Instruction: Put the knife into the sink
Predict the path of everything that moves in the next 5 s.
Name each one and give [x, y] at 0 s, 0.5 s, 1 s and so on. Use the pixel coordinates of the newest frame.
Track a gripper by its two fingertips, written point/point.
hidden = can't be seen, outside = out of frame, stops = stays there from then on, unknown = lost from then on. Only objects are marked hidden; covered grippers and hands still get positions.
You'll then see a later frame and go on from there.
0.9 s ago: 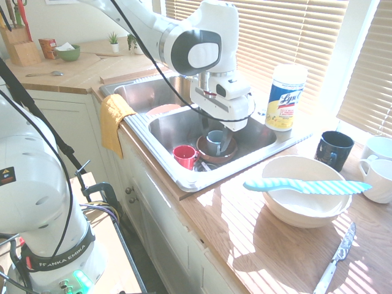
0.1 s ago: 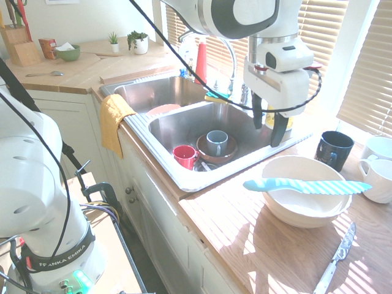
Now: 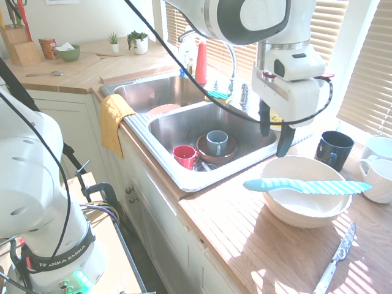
light blue plastic knife: [307, 186] [307, 186] [307, 186] [307, 186] [311, 178] [314, 169] [301, 131] [244, 108] [232, 131] [225, 148] [219, 162]
gripper: [281, 151]/[266, 132] [286, 190]/[273, 164] [295, 198]/[280, 171] [295, 198]/[281, 174] [291, 192]/[284, 179] [291, 184]/[289, 180] [292, 138]/[289, 134] [246, 109]/[242, 107] [229, 137]/[226, 136] [223, 154]/[219, 153] [218, 167]/[215, 166]

